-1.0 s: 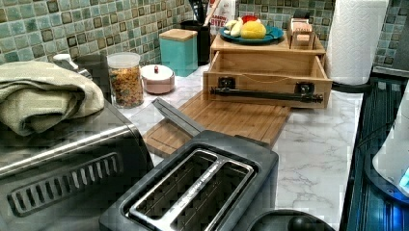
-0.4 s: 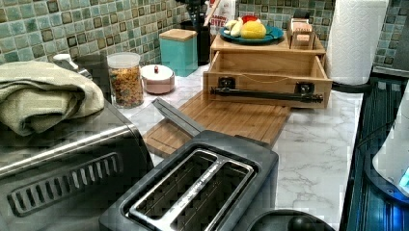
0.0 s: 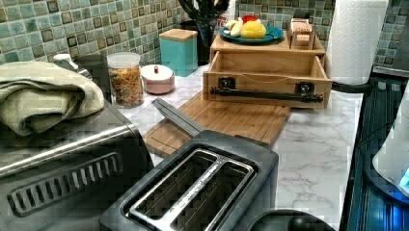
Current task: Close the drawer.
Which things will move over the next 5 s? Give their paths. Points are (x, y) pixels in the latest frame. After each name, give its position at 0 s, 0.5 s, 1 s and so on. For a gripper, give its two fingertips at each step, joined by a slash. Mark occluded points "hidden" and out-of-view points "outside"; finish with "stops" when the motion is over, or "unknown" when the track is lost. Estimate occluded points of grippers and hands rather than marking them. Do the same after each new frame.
black robot gripper: (208, 45)/(205, 40) (216, 61)/(215, 55) (224, 77)/(224, 70) (234, 91)/(235, 83) (250, 98)/(250, 90) (263, 113)/(262, 104) (255, 107)/(255, 97) (250, 94)/(251, 86) (251, 95)/(253, 88) (257, 99)/(258, 91) (262, 103)/(263, 94)

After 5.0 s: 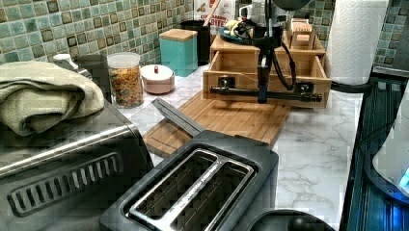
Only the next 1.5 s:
wooden drawer with black handle: (266, 77) (266, 71) (267, 64) (267, 58)
black robot gripper: (262, 103)/(263, 94) (263, 96)/(263, 87) (264, 88)/(264, 80) (266, 80)/(265, 73)

